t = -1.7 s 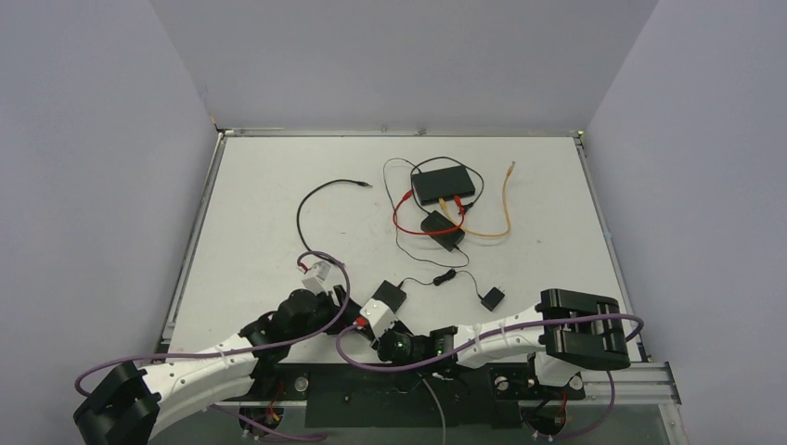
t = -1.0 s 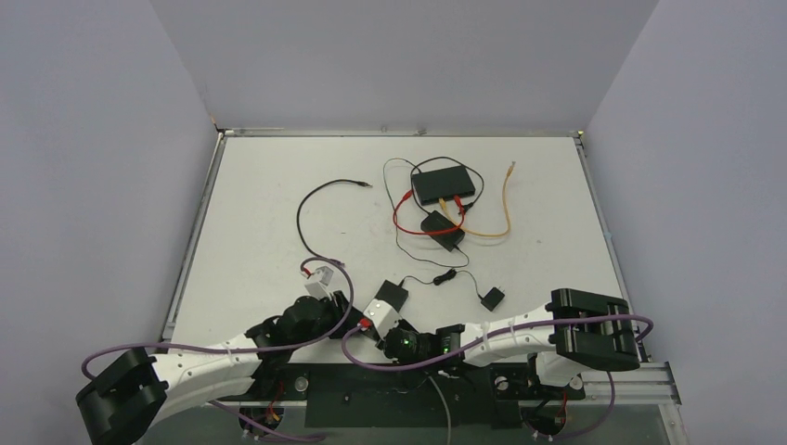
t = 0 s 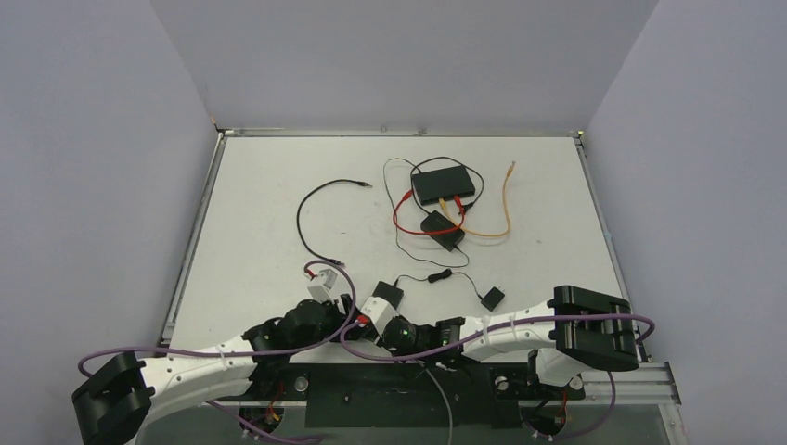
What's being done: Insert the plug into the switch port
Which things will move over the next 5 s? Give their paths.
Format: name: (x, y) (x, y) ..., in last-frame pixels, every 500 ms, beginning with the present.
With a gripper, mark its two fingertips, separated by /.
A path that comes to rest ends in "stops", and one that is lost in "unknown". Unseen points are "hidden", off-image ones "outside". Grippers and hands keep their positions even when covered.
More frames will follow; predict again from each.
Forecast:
black ethernet cable with plugs: (317, 214) (317, 214) (317, 214) (317, 214) (317, 214) (317, 214) (317, 214) (330, 206) (348, 201) stops
robot's left gripper: (362, 324)/(376, 324) (357, 329)/(380, 330) (341, 324)/(370, 322) (329, 295)/(359, 290) (312, 276)/(342, 267) (321, 273)/(347, 263) (333, 264)/(348, 256) (341, 257)/(345, 255) (345, 256)/(345, 255) (337, 263)/(337, 263) (328, 259)/(328, 259)
robot's right gripper: (388, 340)/(389, 339) (386, 345)/(387, 344) (392, 348)/(398, 339) (398, 308)/(412, 295) (405, 283)/(425, 271) (412, 284)/(432, 272) (420, 284)/(441, 273) (424, 285)/(445, 275) (424, 286)/(445, 275) (419, 286)/(439, 275) (405, 287)/(424, 272)

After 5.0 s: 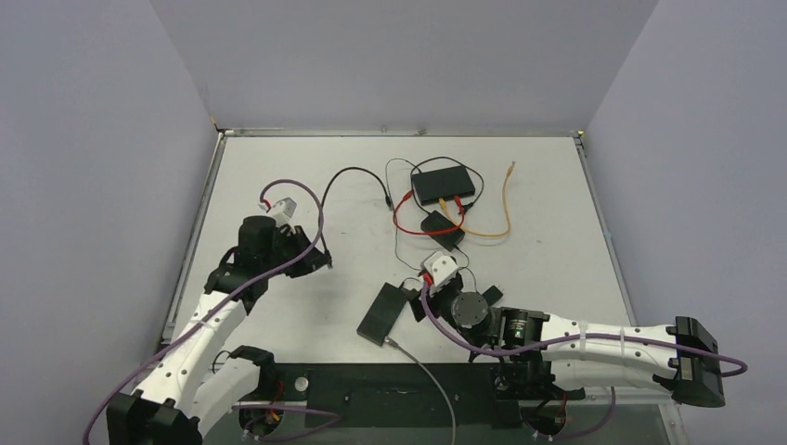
black ethernet cable with plugs: (346, 200) (369, 227) (392, 254) (414, 281) (435, 310) (440, 324) (441, 329) stops
robot's left gripper: (328, 259)/(328, 259) (335, 271)/(335, 271) (349, 297)/(349, 298) (355, 314)/(355, 314) (358, 326)/(358, 326) (358, 329)/(358, 329) (356, 315)/(365, 330) (366, 294)/(375, 302) stops
robot's right gripper: (404, 287)/(423, 272) (387, 297)/(399, 272) (387, 319)/(386, 291) (379, 322)/(372, 295) (371, 321)/(366, 308) (373, 319)/(373, 319) (382, 310)/(382, 310) (397, 304)/(397, 304) (394, 291)/(394, 291) stops

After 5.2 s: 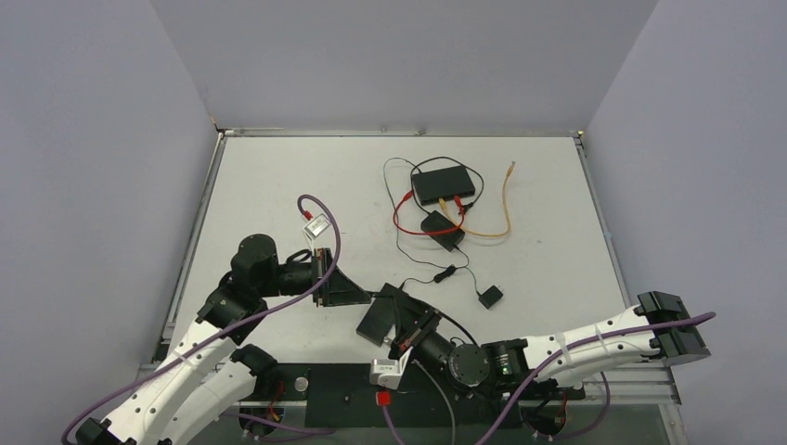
black ethernet cable with plugs: (445, 328) (443, 327) (441, 327) (433, 330) (427, 332) stops
robot's left gripper: (371, 298)/(371, 298) (369, 302)/(369, 302) (360, 304)/(361, 305) (354, 315)/(354, 316) (344, 317)/(344, 319) stops
robot's right gripper: (392, 295)/(392, 295) (399, 295)/(402, 286) (393, 273)/(399, 260) (373, 305)/(373, 292) (367, 323)/(365, 311) (357, 319)/(355, 307) (352, 321)/(351, 311) (353, 324)/(352, 315) (352, 322)/(351, 314) (350, 320)/(349, 313) (350, 315)/(349, 314)

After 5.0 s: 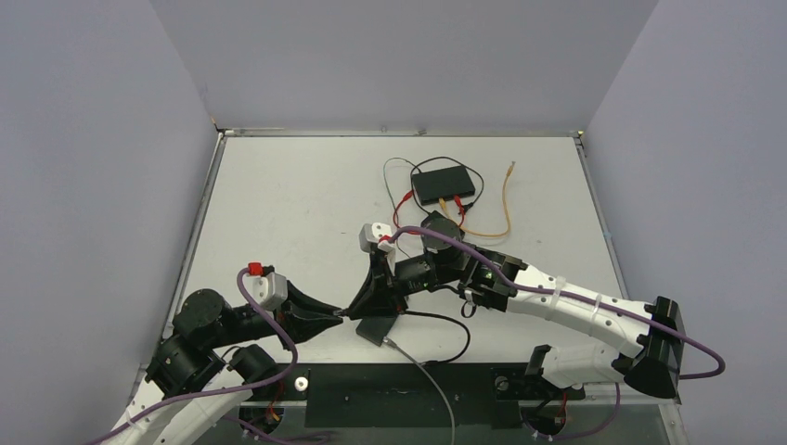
black ethernet cable with plugs: (424, 331) (461, 307) (522, 271) (508, 296) (489, 318) (478, 332) (475, 339) (470, 344) stops
robot's left gripper: (343, 314)/(343, 317) (338, 294)/(345, 317) (345, 278)/(357, 294) (346, 270)/(361, 276) (349, 277)/(365, 279) (353, 289)/(368, 290) (356, 302)/(370, 303) (358, 305)/(372, 306) (361, 309)/(374, 309) (362, 311)/(375, 311) (367, 312)/(378, 312)
robot's right gripper: (350, 315)/(349, 314) (376, 285)/(377, 283) (456, 211)/(458, 211) (468, 238)/(469, 238) (434, 283)/(435, 282) (420, 320)/(421, 319) (411, 330)/(412, 329) (406, 333)/(407, 332) stops

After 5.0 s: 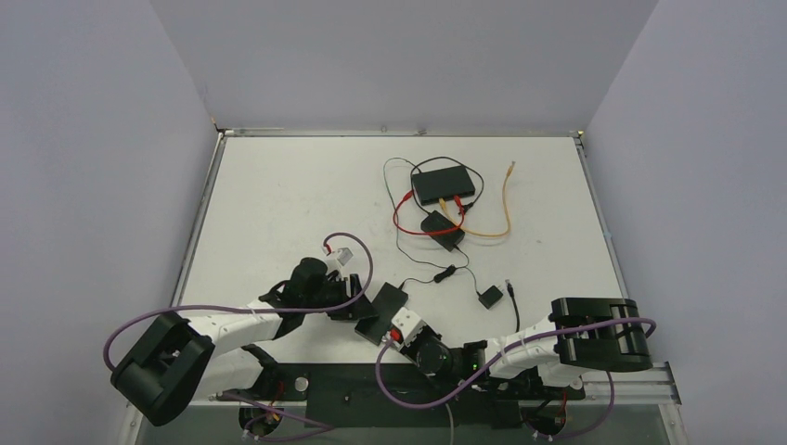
small black network switch: (381, 313) (381, 313) (382, 313) (383, 312) (384, 310) (385, 307) (385, 306) (381, 311) (380, 321) (372, 324) (368, 325)
black ethernet cable with plugs: (467, 345) (467, 345) (467, 345) (467, 345) (469, 343) (474, 336) (477, 332) (472, 335) (462, 337) (457, 338) (456, 338)
grey ethernet cable: (433, 384) (433, 384) (433, 384) (433, 383) (439, 380) (452, 376) (460, 373) (454, 377) (432, 390) (421, 393) (419, 392)
robot's right gripper: (401, 330)/(402, 329) (400, 332)/(401, 331) (401, 331)/(402, 330) (401, 329)/(402, 328) (404, 325)/(404, 324) (406, 316)/(406, 315) (405, 321)/(406, 320) (401, 328)/(401, 327) (393, 342)/(393, 340) (388, 342)/(389, 341) (384, 340)/(385, 338)

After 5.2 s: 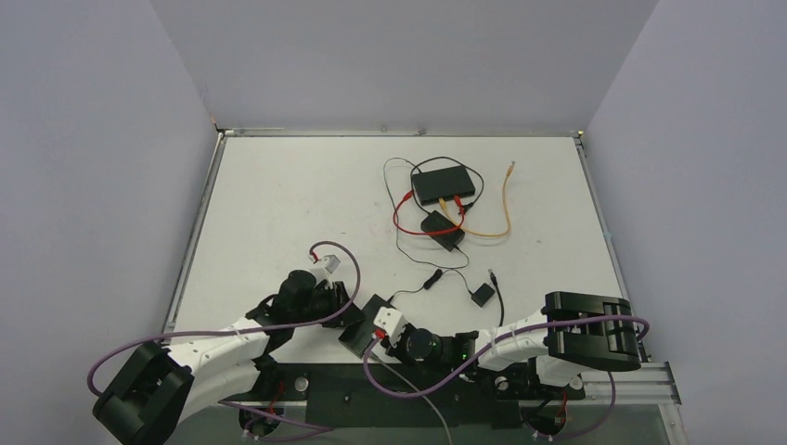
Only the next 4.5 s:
small black network switch: (366, 326) (365, 326) (363, 325) (361, 322) (359, 297) (358, 269) (356, 238) (358, 228) stops
black ethernet cable with plugs: (455, 338) (454, 338) (453, 337) (451, 336) (445, 320) (440, 302) (433, 281) (430, 275) stops
grey ethernet cable: (419, 392) (419, 391) (419, 390) (418, 388) (411, 375) (403, 361) (386, 343) (375, 334) stops
small black power adapter with cord: (483, 294) (482, 295) (481, 295) (481, 295) (475, 292) (469, 288) (458, 281) (453, 277) stops
robot's left gripper: (361, 317)/(366, 317) (360, 317)/(364, 317) (357, 318)/(361, 318) (355, 315)/(359, 315) (348, 301)/(361, 300) (327, 280)/(342, 276) (319, 276)/(336, 272) (317, 275)/(334, 270) (310, 262)/(332, 257) (298, 243)/(326, 239)
robot's right gripper: (384, 341)/(384, 339) (384, 340)/(385, 339) (381, 339)/(382, 337) (380, 335)/(381, 334) (383, 314)/(384, 313) (379, 280)/(380, 279) (363, 249)/(364, 248) (360, 240)/(370, 236) (372, 213)/(394, 205) (435, 213)/(474, 208)

